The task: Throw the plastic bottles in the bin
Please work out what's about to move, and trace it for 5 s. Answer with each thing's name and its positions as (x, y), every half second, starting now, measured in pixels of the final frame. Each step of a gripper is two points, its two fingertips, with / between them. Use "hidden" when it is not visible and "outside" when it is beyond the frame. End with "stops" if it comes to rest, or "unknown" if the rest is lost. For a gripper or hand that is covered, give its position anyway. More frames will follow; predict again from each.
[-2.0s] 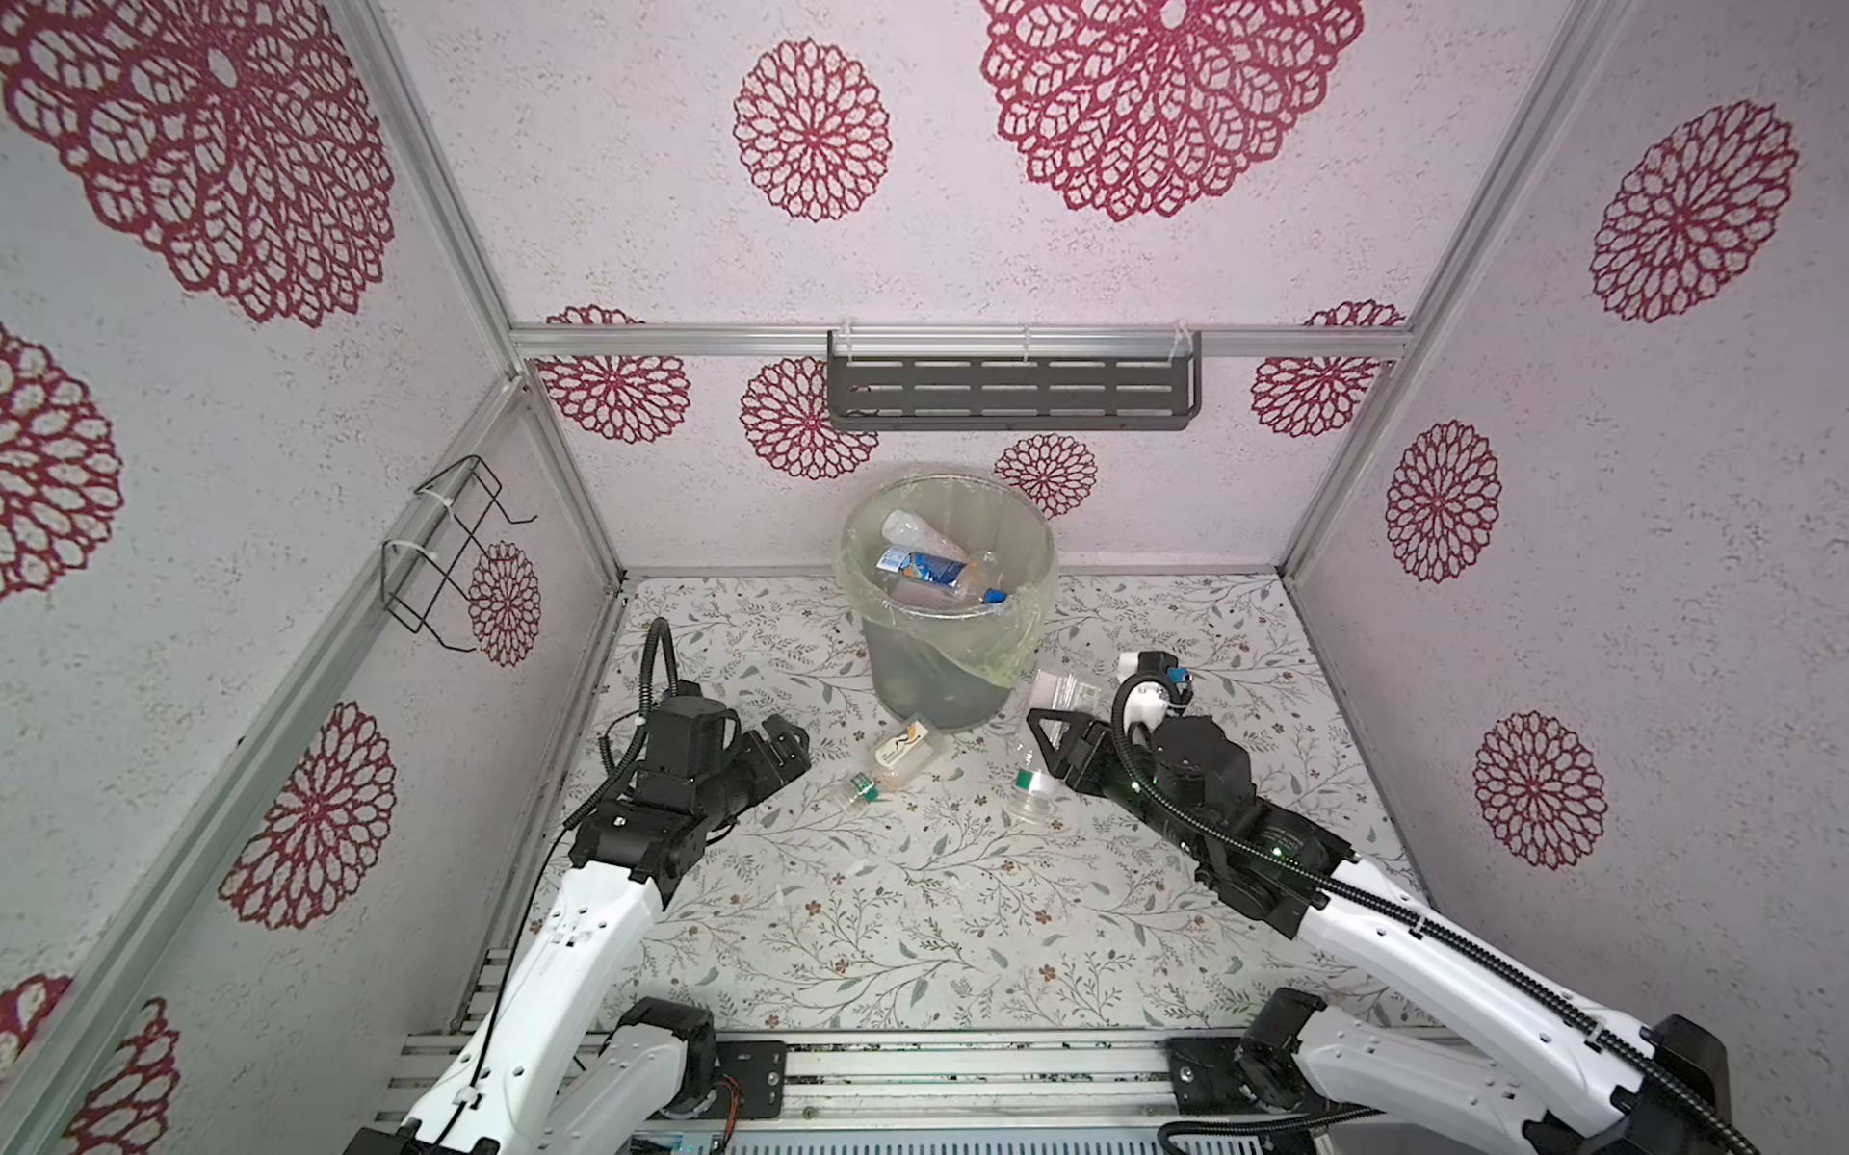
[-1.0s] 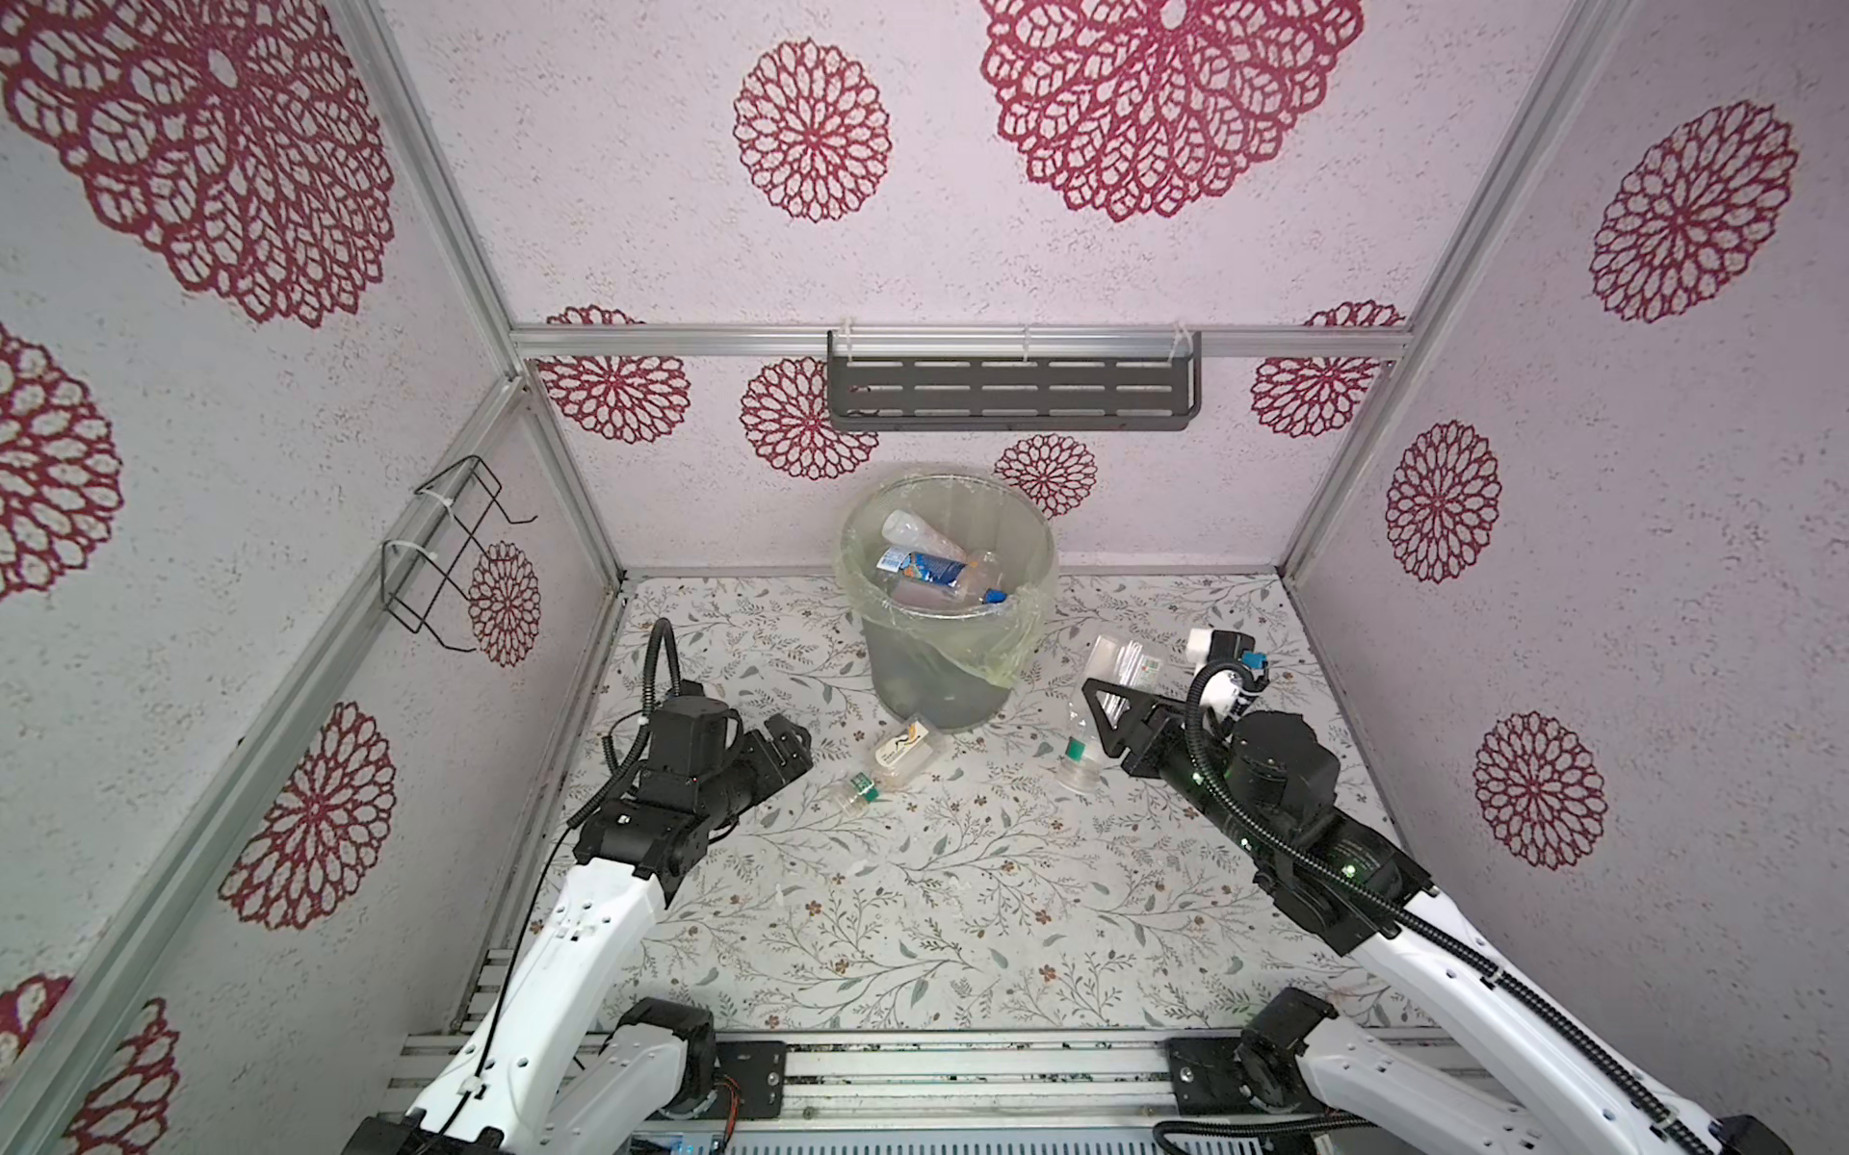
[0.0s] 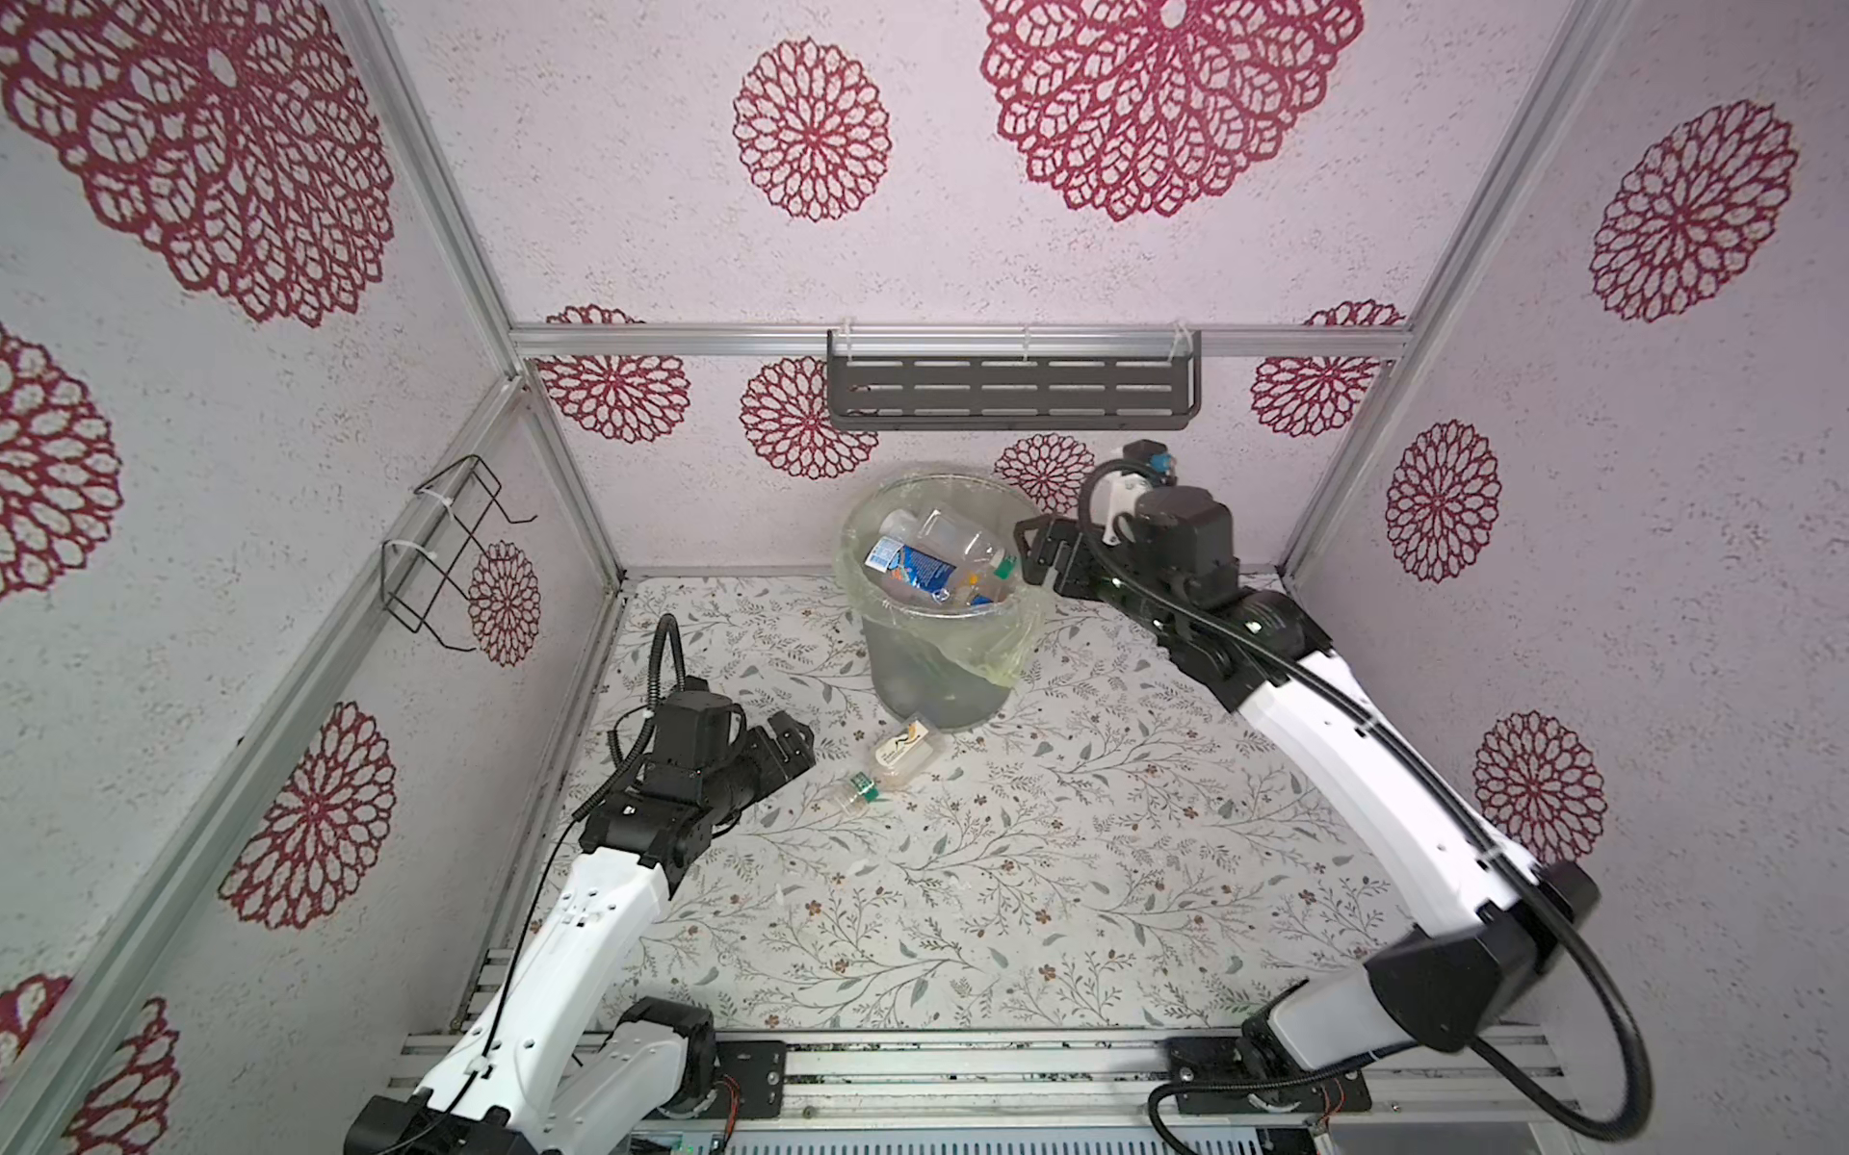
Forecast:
robot's left gripper: (750, 773)/(809, 733) (759, 776)/(818, 737) (770, 768)/(827, 731) (797, 770)/(854, 737) (818, 751)/(882, 732) (846, 743)/(911, 733) (862, 742)/(925, 737) (872, 757)/(936, 756) (886, 766)/(944, 770) (888, 798)/(931, 800) (886, 801)/(924, 801)
robot's right gripper: (1020, 527)/(1094, 541) (1091, 641)/(1164, 650) (1111, 690)/(1180, 705) (1109, 716)/(1175, 737) (1107, 723)/(1170, 746) stops

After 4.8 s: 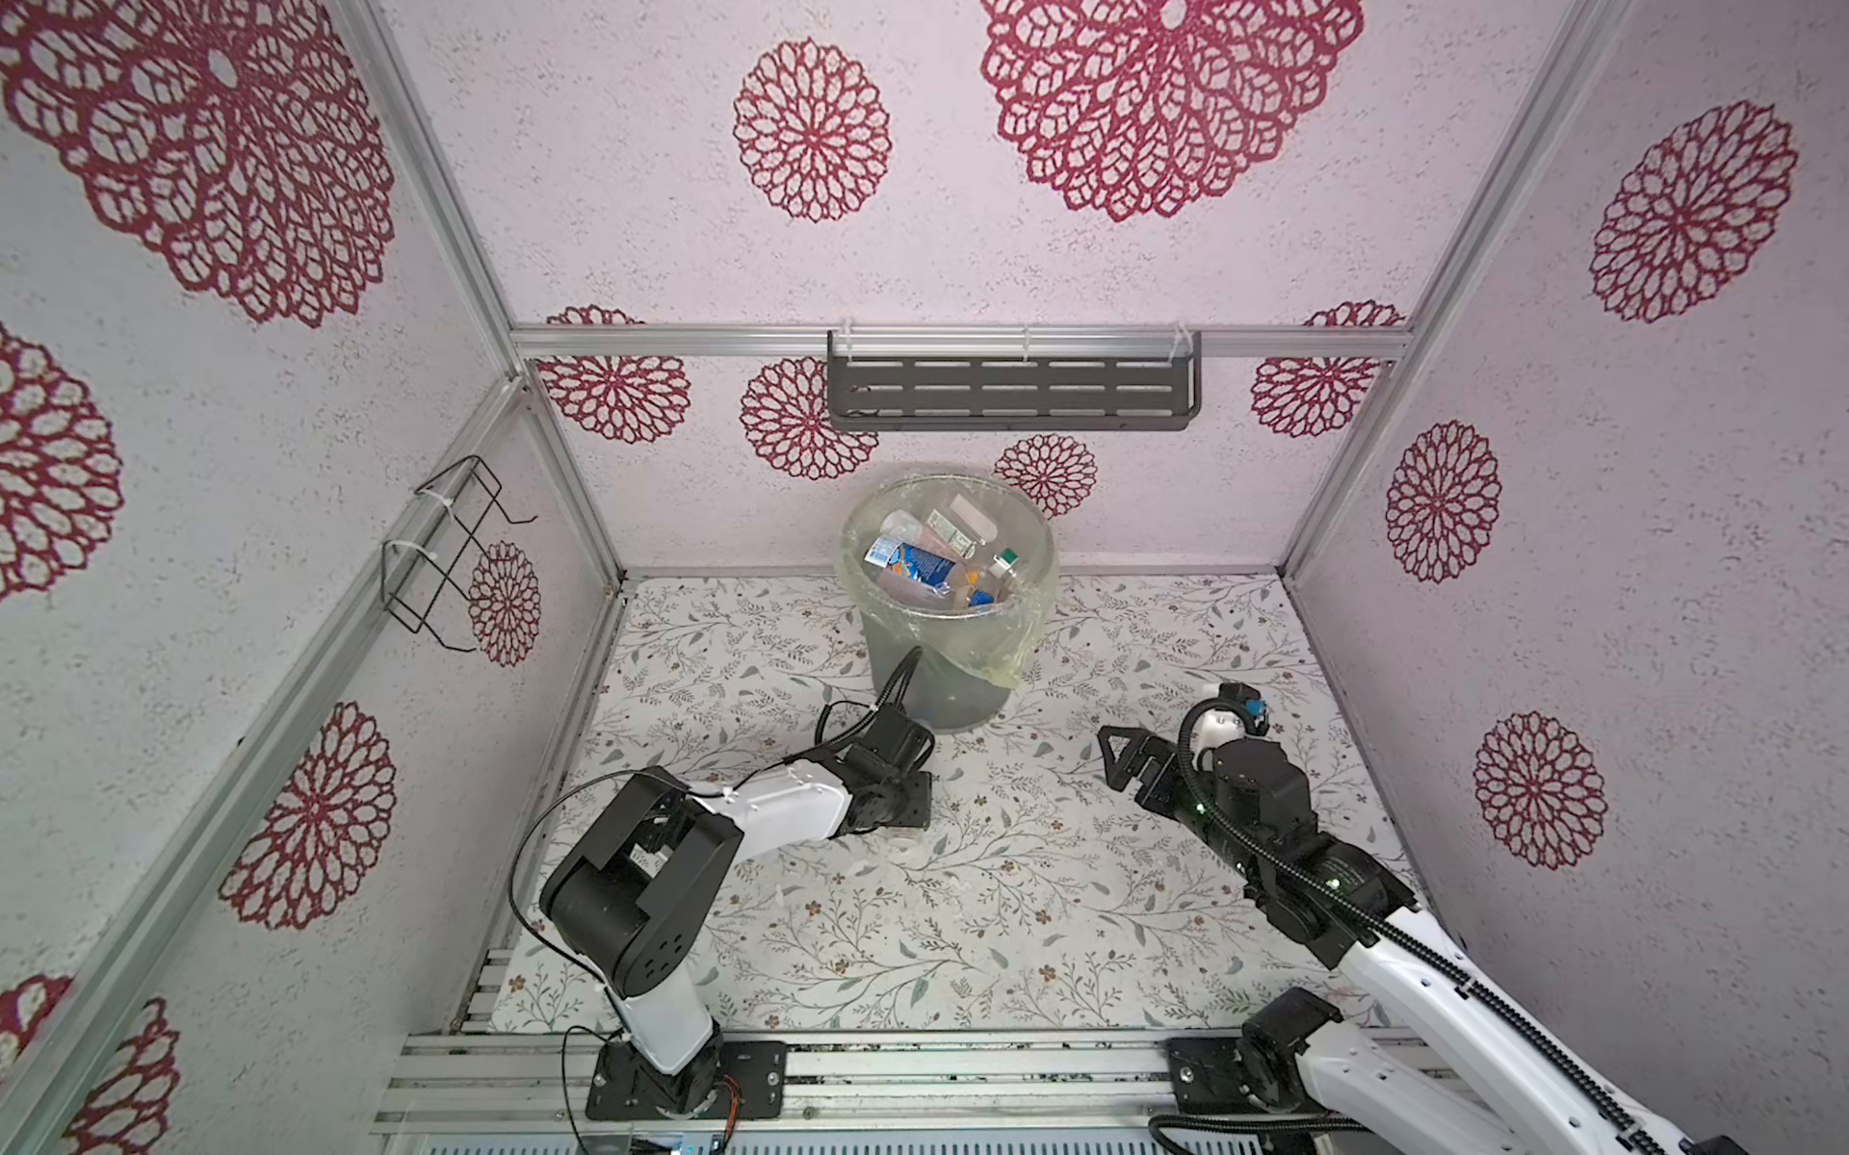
clear bottle with yellow label: hidden hidden hidden (858, 716) (837, 703) (832, 704) (951, 551) (936, 557) stops
robot's left gripper: (889, 800)/(927, 801) (877, 803)/(915, 802) (870, 783)/(909, 780) (853, 763)/(892, 760) (833, 739)/(872, 735) (826, 747)/(865, 743) (912, 532)/(980, 520) (815, 519)/(884, 495) (785, 597)/(853, 571) (742, 647)/(815, 621) (687, 709)/(764, 680)
robot's right gripper: (1101, 732)/(1161, 758) (1107, 730)/(1165, 756) (1105, 738)/(1163, 765) (1098, 737)/(1155, 765) (1095, 736)/(1150, 765) (1098, 739)/(1152, 769) (1099, 742)/(1152, 772) (1103, 746)/(1157, 777) (1099, 745)/(1156, 774) (1106, 744)/(1169, 771) (1125, 741)/(1200, 760)

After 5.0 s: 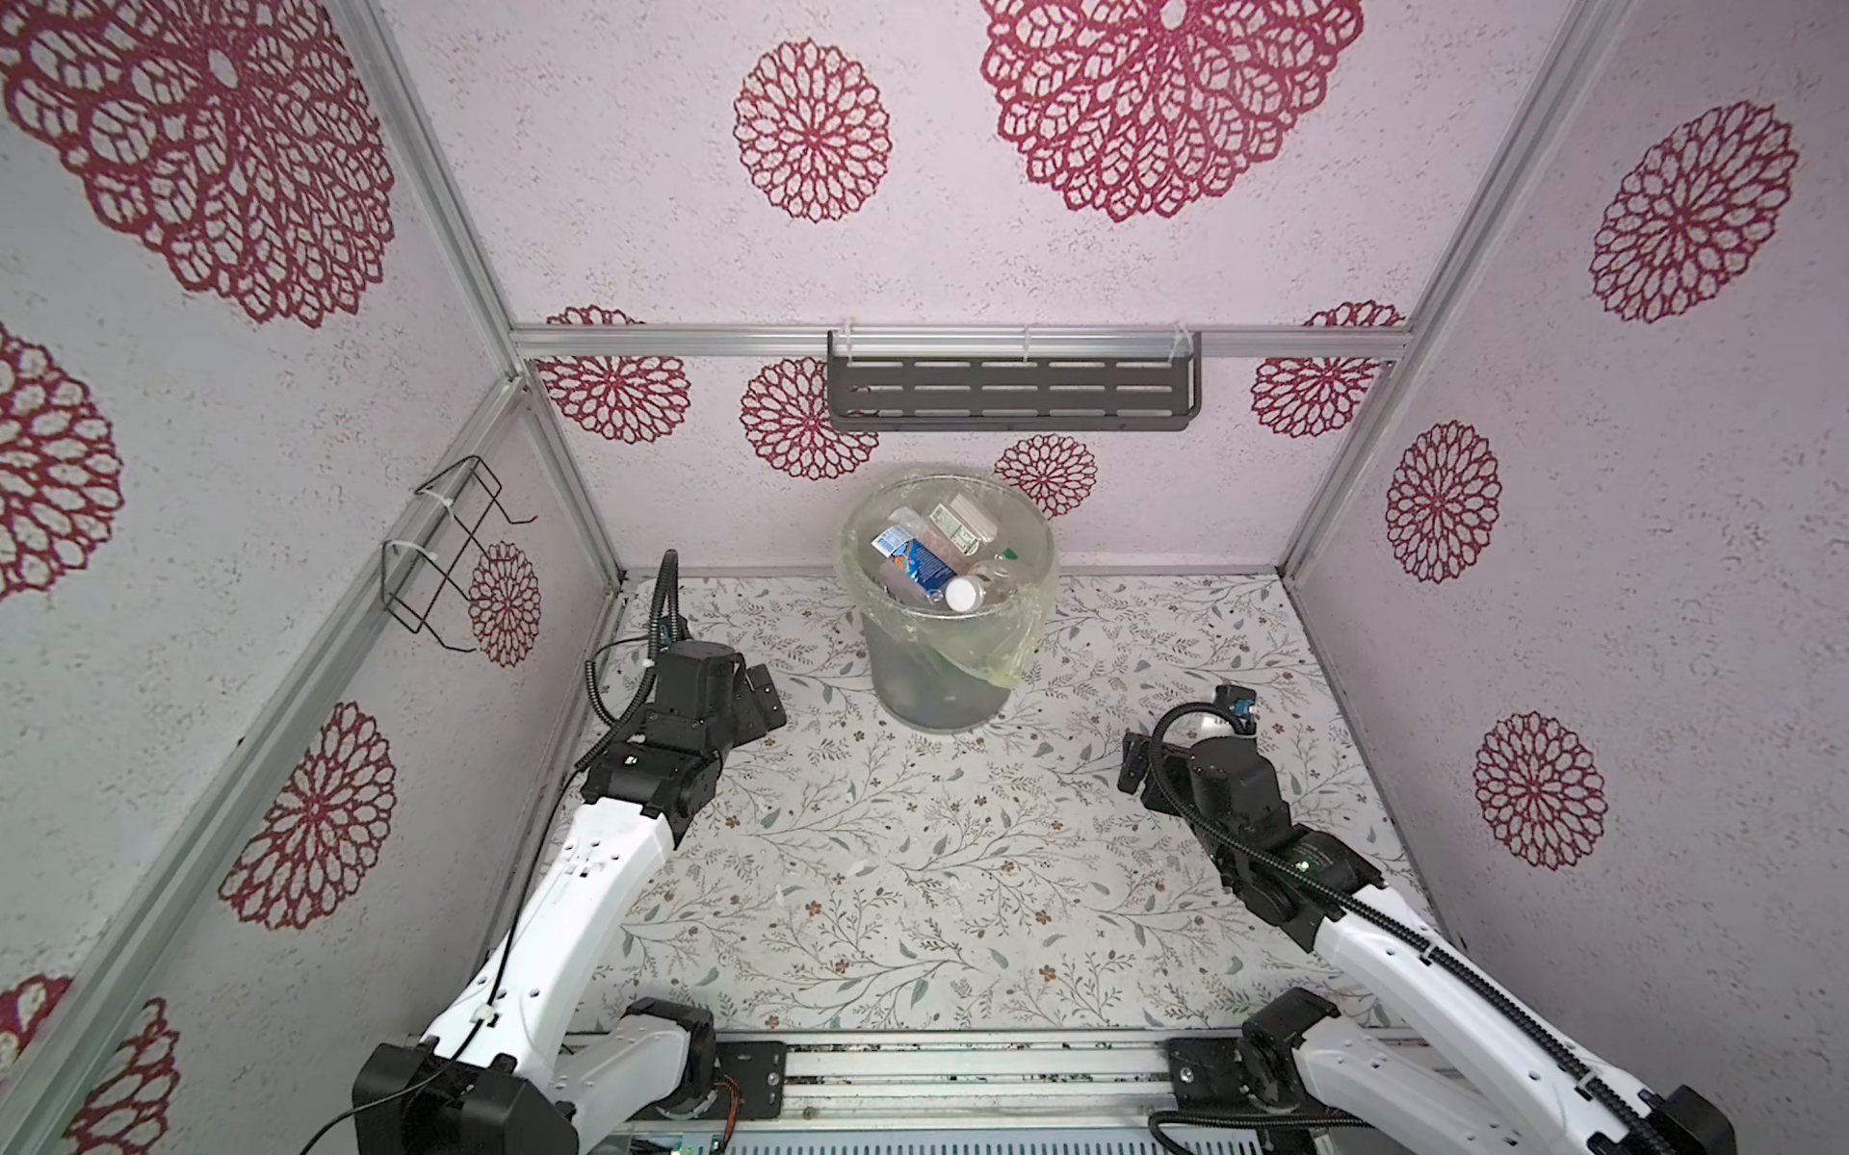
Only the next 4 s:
robot's left gripper: (684, 710)/(761, 682) (663, 733)/(739, 705) (635, 733)/(710, 704) (627, 747)/(701, 722) (630, 737)/(704, 714) (627, 714)/(700, 694) (642, 716)/(713, 702) stops
robot's right gripper: (1127, 738)/(1203, 757) (1161, 735)/(1241, 751) (1185, 736)/(1264, 754) (1209, 731)/(1289, 755) (1231, 740)/(1310, 770) (1252, 738)/(1330, 773) (1229, 723)/(1306, 748) (1202, 731)/(1277, 745) (1203, 732)/(1279, 746)

